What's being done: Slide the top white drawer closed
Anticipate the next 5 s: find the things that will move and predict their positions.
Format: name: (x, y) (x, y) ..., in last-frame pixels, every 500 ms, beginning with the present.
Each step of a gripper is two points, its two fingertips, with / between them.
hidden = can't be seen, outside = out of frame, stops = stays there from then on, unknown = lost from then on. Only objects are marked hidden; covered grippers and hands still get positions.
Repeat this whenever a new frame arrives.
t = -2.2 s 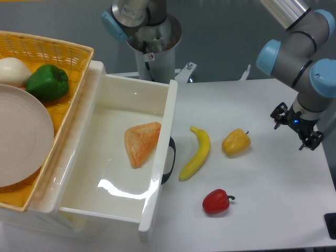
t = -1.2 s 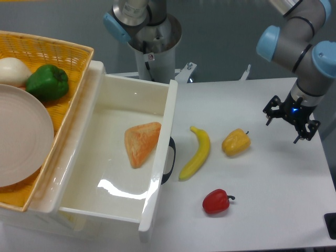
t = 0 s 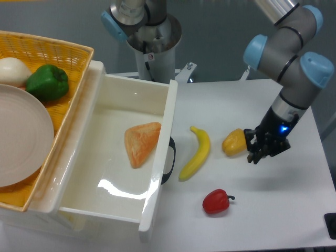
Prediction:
white drawer with black handle: (119, 152) (119, 152) (119, 152) (119, 152) (119, 152) (119, 152) (116, 152) (114, 151) (111, 150) (105, 150) (97, 149)
triangular orange pastry: (141, 142) (141, 142) (141, 142) (141, 142) (141, 142) (141, 142) (138, 141) (135, 140) (132, 140) (126, 139) (119, 139)
gripper: (256, 161)/(249, 160) (226, 172)/(223, 171) (211, 171)/(210, 171) (195, 166)/(195, 166) (187, 164)/(186, 164) (179, 163)/(178, 162) (175, 160)/(175, 160) (170, 158)/(169, 158) (166, 156)/(165, 156) (158, 156)/(158, 155) (150, 156)/(149, 156)

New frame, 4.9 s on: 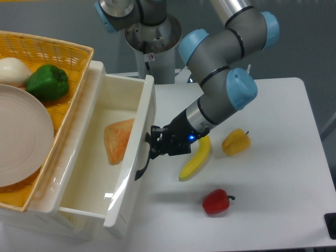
white drawer with black handle: (99, 149) (91, 148) (83, 147) (76, 146) (74, 146) (71, 146) (66, 146) (59, 144) (52, 143) (50, 143) (48, 143)
triangular orange pastry: (121, 139) (111, 139) (106, 137) (99, 137) (97, 137) (94, 137) (93, 137) hidden hidden hidden hidden
white drawer cabinet: (48, 150) (48, 150) (47, 150) (41, 149) (40, 150) stops
yellow wicker basket: (33, 113) (33, 113) (31, 112) (24, 111) (22, 112) (22, 112) (22, 112) (22, 112) (22, 112) (20, 112) (19, 111)
green bell pepper: (48, 83) (48, 83) (46, 82) (39, 81) (37, 82) (37, 82) (37, 82) (37, 82) (37, 82) (36, 82) (34, 82)
beige plate: (6, 135) (6, 135) (5, 135) (1, 133) stops
white rounded vegetable: (13, 72) (13, 72) (12, 71) (5, 70) (4, 71) stops
gripper: (152, 156)/(151, 156) (142, 156)/(141, 155) (134, 153)/(133, 153) (126, 153)/(125, 153) (125, 154)/(123, 154) (122, 154)/(120, 154) (116, 154)/(114, 154) (107, 152)/(106, 151) (100, 150)/(99, 149) (97, 150)/(95, 149) (96, 150)/(95, 149)

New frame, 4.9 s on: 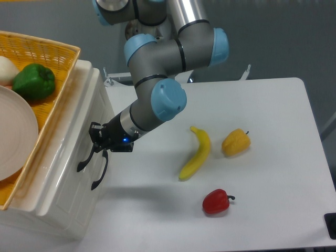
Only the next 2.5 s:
gripper: (97, 150)/(95, 149) (109, 151)/(108, 151) (161, 156)/(160, 155) (234, 148)/(220, 144) (274, 146)/(250, 139) (297, 142)/(269, 132)

